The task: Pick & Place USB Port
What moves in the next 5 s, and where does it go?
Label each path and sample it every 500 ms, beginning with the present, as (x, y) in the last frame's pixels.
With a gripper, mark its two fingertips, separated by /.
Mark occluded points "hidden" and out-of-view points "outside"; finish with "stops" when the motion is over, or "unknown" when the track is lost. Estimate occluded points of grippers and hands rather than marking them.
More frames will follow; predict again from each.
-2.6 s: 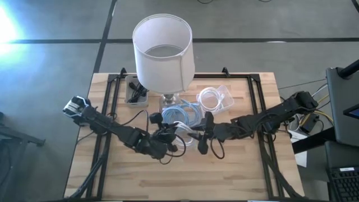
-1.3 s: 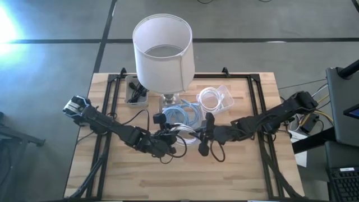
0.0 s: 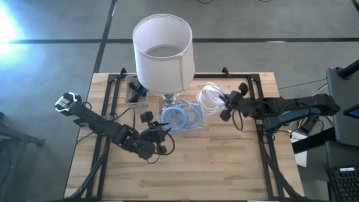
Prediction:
robot's right gripper: (220, 96)/(220, 96) (217, 93)/(217, 93) (216, 99)/(216, 98) (219, 102)/(219, 102) (222, 98)/(222, 98) (221, 98)/(222, 97) (221, 98)/(222, 97) (221, 98)/(222, 97) (220, 99)/(222, 96) (220, 88)/(221, 84) (223, 100)/(222, 98)

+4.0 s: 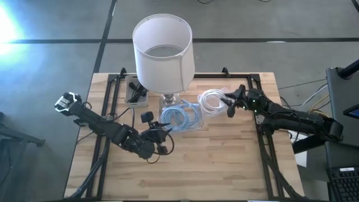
robot's left gripper: (169, 123)/(171, 127) (169, 123)/(171, 127) (169, 122)/(171, 126) (151, 125)/(151, 130) (148, 135)/(146, 139) (131, 127)/(129, 132) (133, 130)/(130, 134) (136, 121)/(135, 125) stops
robot's right gripper: (220, 99)/(222, 96) (220, 88)/(221, 84) (223, 100)/(222, 98) (224, 105)/(223, 103) (222, 108)/(222, 105) (226, 109)/(226, 106) (229, 113)/(228, 110) (231, 115)/(230, 113) (229, 111)/(229, 108) stops

